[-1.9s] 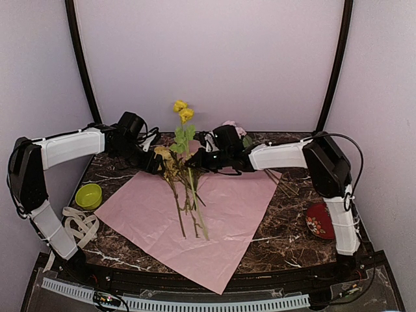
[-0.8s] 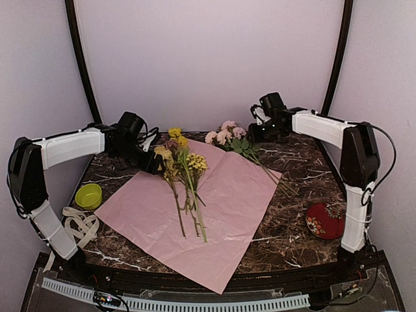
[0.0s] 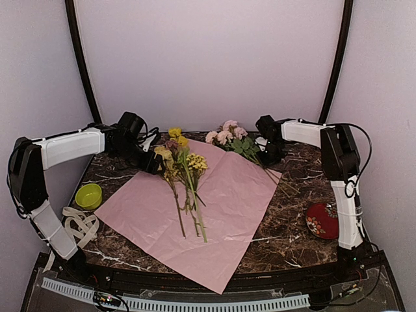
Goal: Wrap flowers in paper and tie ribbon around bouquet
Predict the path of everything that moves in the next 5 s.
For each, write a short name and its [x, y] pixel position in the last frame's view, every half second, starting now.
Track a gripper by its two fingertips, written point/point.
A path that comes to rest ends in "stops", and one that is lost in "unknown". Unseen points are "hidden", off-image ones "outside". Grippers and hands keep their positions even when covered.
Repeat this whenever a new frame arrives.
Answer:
pale pink flower stem: [244, 150] [248, 151] [251, 151] [255, 148] [258, 151] [261, 154] [264, 156] [266, 155] [257, 145] [221, 155] [185, 165]
pink flower stem: [251, 147] [254, 146] [256, 147] [260, 146] [263, 148] [266, 149] [269, 150] [272, 150] stops
robot's left gripper: [149, 167]/[165, 171] [149, 167]/[165, 171] [149, 167]/[164, 171] [149, 167]/[164, 171] [149, 167]/[164, 171] [149, 167]/[165, 171] [149, 167]/[165, 171] [149, 167]/[165, 171] [151, 167]/[166, 171] [153, 176]/[167, 171] [153, 182]/[165, 176]
robot's right gripper: [265, 167]/[270, 165] [271, 165]/[275, 163] [273, 168]/[278, 167] [274, 170]/[276, 170] [280, 172]/[281, 171] [282, 177]/[286, 176] [270, 162]/[275, 161] [270, 165]/[270, 165] [274, 122]/[275, 122] [188, 144]/[188, 144] [174, 169]/[182, 171]

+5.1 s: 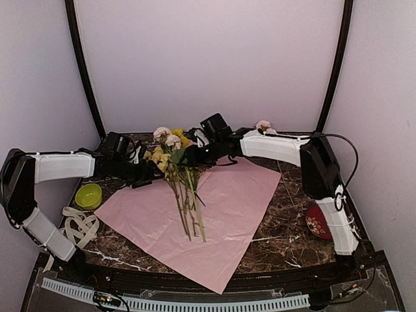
bright yellow flower stem: [187, 171] [187, 171] [187, 171] [187, 171] [187, 171] [187, 171] [187, 171] [187, 171] [194, 170] [208, 169] [215, 168]
pale pink flower stem: [176, 168] [176, 168] [176, 168] [176, 168] [176, 168] [176, 168] [176, 168] [176, 168] [183, 167] [199, 165] [207, 165]
pink flower stem: [274, 150] [274, 150] [274, 150] [234, 150] [194, 151] [203, 169] [213, 173] [214, 173] [219, 173] [231, 173] [235, 173]
pale yellow flower stem: [167, 179] [167, 179] [167, 179] [166, 178] [166, 178] [166, 178] [166, 178] [166, 178] [172, 177] [186, 173] [192, 172]
small yellow blossom sprig: [194, 177] [194, 177] [194, 177] [194, 177] [194, 177] [194, 177] [194, 177] [194, 177] [201, 176] [216, 176] [222, 175]
pink wrapping paper: [193, 209] [193, 209] [193, 209] [193, 209] [193, 209] [193, 209] [193, 209] [192, 209] [197, 209] [208, 208] [214, 208]
robot's left gripper: [153, 182]/[164, 176] [153, 181]/[166, 177] [150, 186]/[164, 182] [149, 192]/[163, 189] [148, 193]/[162, 190] [146, 196]/[161, 193] [146, 196]/[160, 193] [146, 195]/[161, 192] [147, 194]/[161, 191] [153, 187]/[167, 184] [162, 184]/[177, 183]
robot's right gripper: [181, 163]/[192, 164] [271, 147]/[290, 147] [275, 163]/[283, 163] [283, 156]/[284, 156] [201, 148]/[202, 148] [192, 169]/[206, 170] [266, 165]/[288, 162] [263, 179]/[278, 177] [252, 177]/[253, 177] [268, 176]/[268, 176] [294, 174]/[307, 177]

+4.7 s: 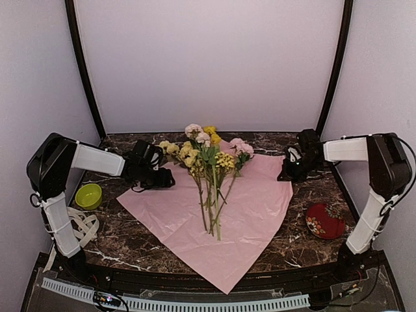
pink wrapping paper: [212, 208] [216, 209] [219, 209] [222, 210] [222, 210] [222, 210] [222, 209] [223, 203] [224, 197] stops
robot's left gripper: [160, 185]/[174, 183] [161, 183]/[176, 183] [161, 183]/[176, 183] [161, 182]/[176, 182] [184, 177]/[196, 190] [201, 249]/[192, 272] [201, 252]/[191, 272] [205, 251]/[205, 251] [204, 227]/[204, 228] stops
robot's right gripper: [280, 179]/[280, 179] [294, 163]/[308, 165] [266, 165]/[271, 164] [239, 163]/[242, 162] [250, 159]/[255, 158] [249, 177]/[255, 176] [244, 190]/[250, 188] [242, 192]/[247, 190] [234, 183]/[243, 179] [241, 210]/[248, 204] [242, 232]/[250, 225]

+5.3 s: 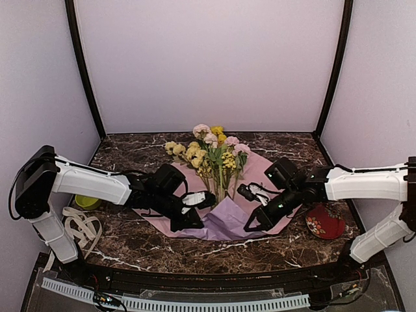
robot's left gripper: [202, 225]/[202, 227] [187, 228]/[191, 236] [177, 220]/[183, 228] [194, 210]/[200, 222] [204, 213]/[208, 221] [194, 227]/[199, 234] [194, 227]/[198, 234] [194, 227]/[198, 234] [192, 226]/[196, 232] stops
robot's right gripper: [246, 229]/[246, 229] [246, 219]/[246, 219] [245, 216]/[246, 216] [242, 216]/[242, 215] [240, 212]/[240, 212] [252, 211]/[260, 208] [257, 221]/[272, 216] [271, 230]/[271, 230] [274, 228]/[275, 228] [277, 214]/[285, 211] [249, 234]/[252, 233]

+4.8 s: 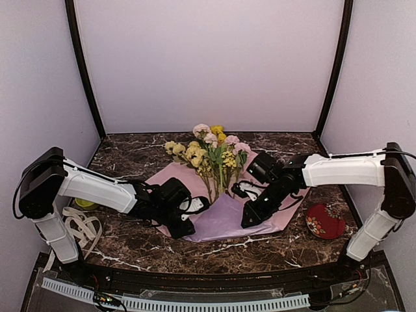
robot's left gripper: [189, 226]/[193, 232] [189, 226]/[193, 233] [187, 226]/[191, 233] [180, 227]/[185, 237] [183, 237]/[187, 243] [183, 240]/[183, 240] [182, 238]/[182, 239] [181, 239]/[181, 239] [181, 239]/[181, 239] [182, 239]/[182, 239] [179, 228]/[185, 235]
robot's right gripper: [244, 225]/[247, 223] [268, 230]/[271, 229] [265, 220]/[271, 218] [270, 233]/[281, 229] [271, 233]/[275, 232] [273, 234]/[273, 234] [274, 232]/[274, 232] [273, 224]/[281, 220] [240, 216]/[242, 214] [219, 226]/[219, 225] [218, 228]/[218, 228]

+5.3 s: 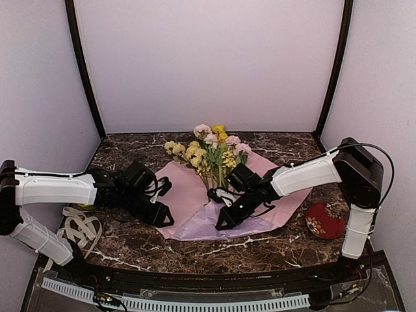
robot's left gripper: [164, 221]/[174, 224] [157, 231]/[169, 230] [177, 218]/[190, 223] [186, 222]/[194, 227] [182, 226]/[187, 230] [183, 228]/[188, 231] [182, 228]/[187, 231] [182, 228]/[187, 231] [180, 230]/[185, 232] [171, 234]/[177, 236] [137, 244]/[145, 245]
robot's right gripper: [219, 227]/[219, 227] [219, 227]/[219, 227] [220, 227]/[220, 227] [220, 226]/[220, 226] [222, 225]/[222, 225] [225, 221]/[226, 221] [242, 238]/[242, 238] [275, 232]/[276, 232] [213, 212]/[213, 211] [207, 232]/[208, 232] [207, 233]/[207, 233]

